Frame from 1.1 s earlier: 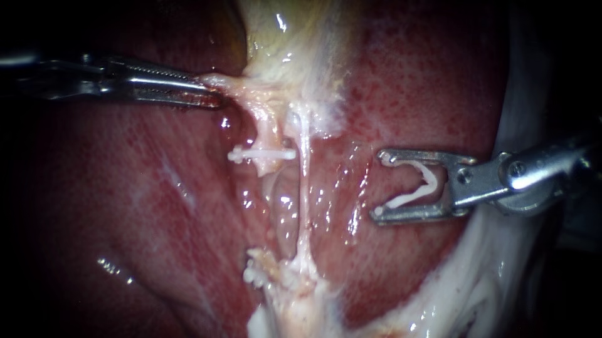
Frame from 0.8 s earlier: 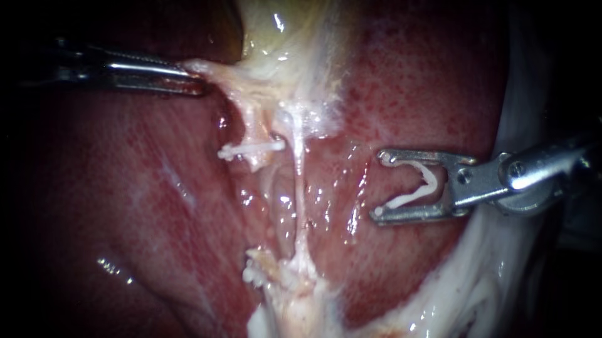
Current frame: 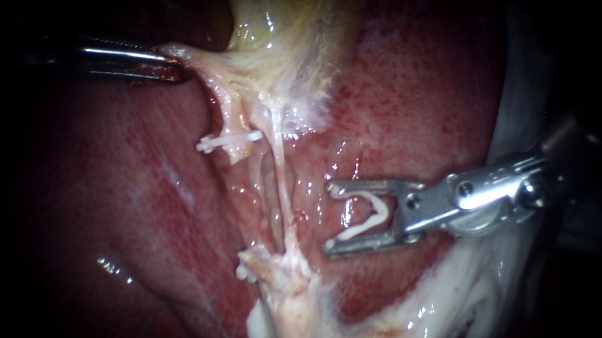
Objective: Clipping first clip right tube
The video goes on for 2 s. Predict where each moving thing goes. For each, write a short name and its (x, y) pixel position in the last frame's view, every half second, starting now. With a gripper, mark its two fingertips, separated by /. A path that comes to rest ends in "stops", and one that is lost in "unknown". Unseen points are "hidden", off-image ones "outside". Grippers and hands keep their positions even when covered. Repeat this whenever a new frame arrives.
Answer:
white surgical clip: (362, 215) (324, 228) (293, 233) (288, 243) (285, 244)
right gripper: (328, 188)/(324, 249) (296, 206)/(289, 261) (262, 212)/(261, 265) (250, 229)/(255, 274) (245, 240)/(251, 264)

